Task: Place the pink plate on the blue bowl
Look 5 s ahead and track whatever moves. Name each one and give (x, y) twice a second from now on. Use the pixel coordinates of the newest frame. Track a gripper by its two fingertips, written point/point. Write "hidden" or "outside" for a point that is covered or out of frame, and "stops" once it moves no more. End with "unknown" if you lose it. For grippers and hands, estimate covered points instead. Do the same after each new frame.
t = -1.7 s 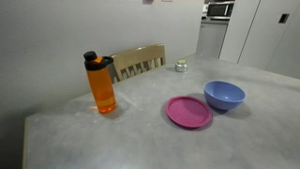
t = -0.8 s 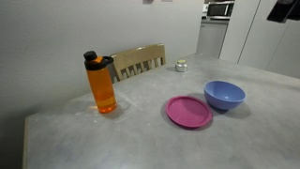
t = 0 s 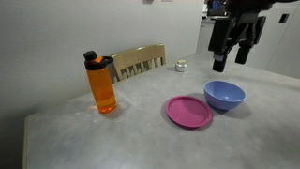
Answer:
gripper: (238, 62)/(218, 69) (219, 79)/(199, 87) (224, 73)/(201, 81) (232, 65)/(206, 76) (226, 72)/(201, 85) (211, 84)/(186, 94) (198, 98)/(175, 103) (194, 93)/(171, 95) (189, 94)/(167, 97) (188, 99)/(166, 97) (182, 104)/(166, 98)

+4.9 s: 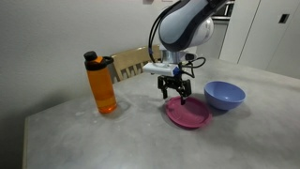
pink plate: (189, 112) (188, 111) (187, 111) (189, 109) (203, 101) (216, 94) (228, 79) (225, 77) (225, 78) (227, 77) (230, 77)
gripper: (183, 104)/(166, 99) (179, 105)/(166, 97) (176, 102)/(169, 97) (173, 102)/(171, 100) (170, 104)/(168, 103) (187, 95)/(184, 96) (199, 80)/(196, 81) (198, 76)/(196, 77) (196, 82)/(194, 82) (204, 78)/(202, 79) (208, 72)/(206, 72)

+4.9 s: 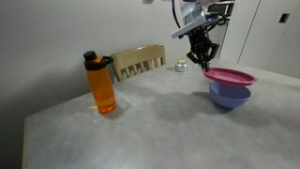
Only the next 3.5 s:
pink plate: (229, 77) (232, 80) (235, 83) (236, 86) (234, 85) (233, 85) (232, 86) (232, 87)
gripper: (208, 72)/(206, 72) (208, 76)/(206, 76) (214, 78)/(212, 78) (219, 76)/(217, 76) (218, 75)/(216, 75) (217, 74)/(215, 74) (216, 78)/(213, 78) (215, 79)/(204, 77)

